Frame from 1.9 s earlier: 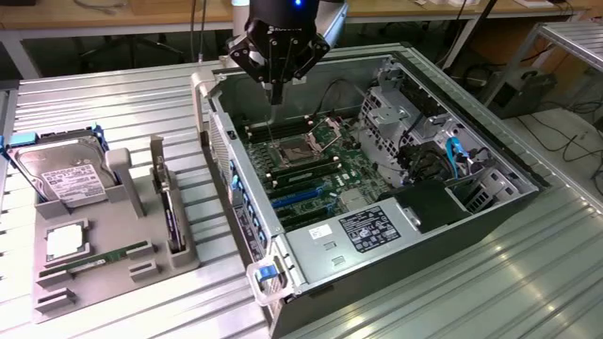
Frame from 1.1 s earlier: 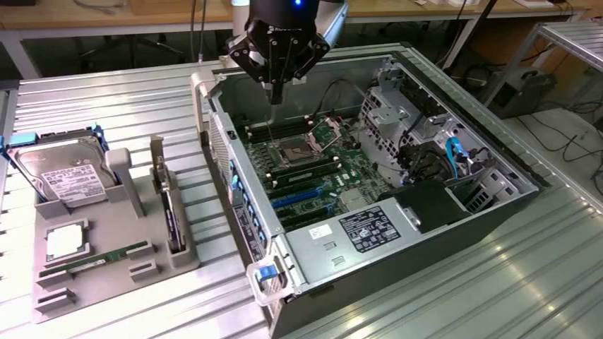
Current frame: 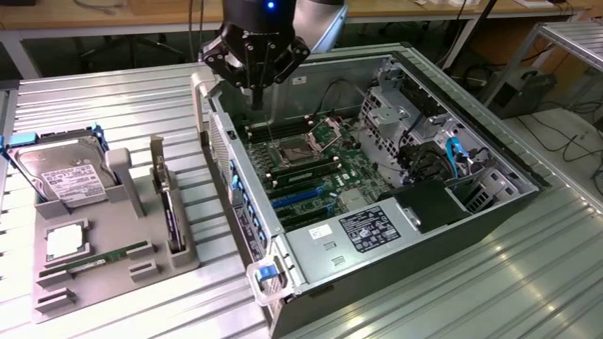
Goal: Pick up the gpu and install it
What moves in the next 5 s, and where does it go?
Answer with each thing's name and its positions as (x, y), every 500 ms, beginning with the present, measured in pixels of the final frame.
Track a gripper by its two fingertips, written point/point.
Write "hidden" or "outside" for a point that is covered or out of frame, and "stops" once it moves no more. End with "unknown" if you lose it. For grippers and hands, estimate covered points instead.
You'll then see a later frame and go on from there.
gripper: (256, 108)/(255, 108) (241, 113)/(240, 113) (224, 118)/(224, 118) (209, 124)/(208, 124) (193, 133)/(193, 134) (179, 145)/(178, 145) (170, 151)/(169, 151) (170, 151)/(169, 151) (170, 151)/(169, 151) (172, 151)/(166, 152) (183, 151)/(156, 156)

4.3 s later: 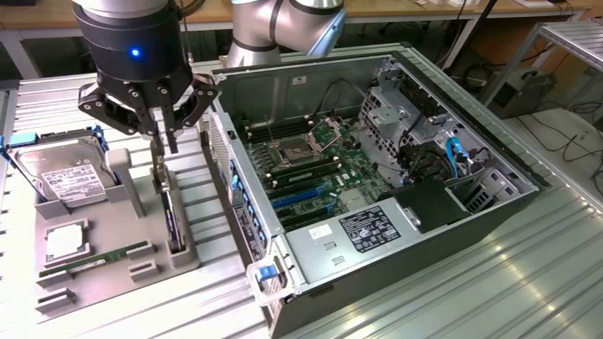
gripper: (170, 151)/(169, 151) (180, 150)/(158, 153) (183, 155)/(156, 160) (179, 163)/(152, 168) (177, 170)/(150, 175) (177, 177)/(151, 182) (176, 177)/(150, 182) (177, 180)/(151, 185) (178, 186)/(152, 191) (179, 191)/(154, 196) (180, 196)/(156, 200)

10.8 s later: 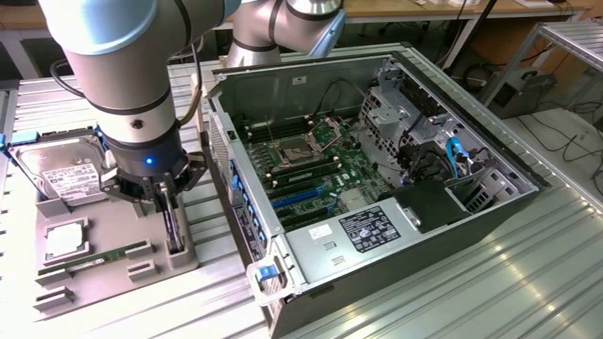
graphics card: (169, 207) (169, 207) (169, 207) (169, 207) (169, 206) (168, 205) (166, 203) (165, 199) (162, 190) (158, 178) (158, 164)
gripper: (174, 206)/(163, 209) (174, 206)/(162, 209) (174, 206)/(162, 209) (174, 206)/(162, 209) (173, 205)/(162, 208) (173, 203)/(161, 206) (172, 200)/(160, 203) (170, 194)/(158, 198) (168, 186)/(156, 189) (164, 171)/(151, 174) (163, 157)/(149, 160)

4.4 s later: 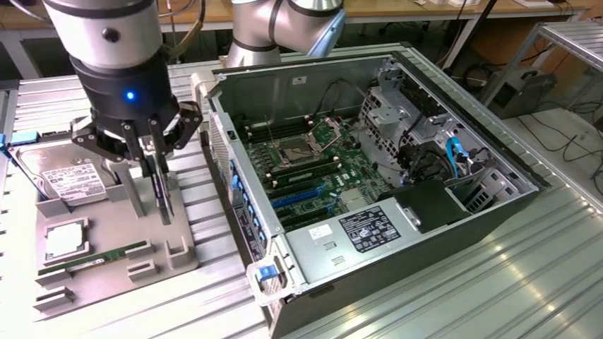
graphics card: (158, 181) (158, 167) (158, 153) (165, 136) (175, 123) (199, 107) (222, 91) (246, 82) (269, 76) (288, 77) (305, 79)
gripper: (165, 175)/(152, 178) (163, 160)/(149, 163) (164, 144)/(149, 147) (169, 130)/(154, 133) (182, 115)/(167, 118) (202, 98)/(187, 100) (224, 78)/(208, 80) (246, 61)/(230, 62) (273, 57)/(258, 58) (293, 61)/(280, 62) (309, 65)/(297, 66)

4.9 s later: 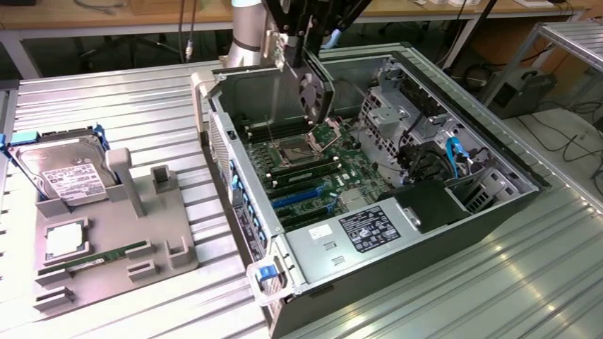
graphics card: (303, 78) (314, 80) (324, 82) (335, 84) (346, 86) stops
gripper: (306, 64)/(293, 65) (323, 67)/(311, 68) (343, 71)/(331, 72) (355, 75)/(344, 76) (355, 79)/(345, 81) stops

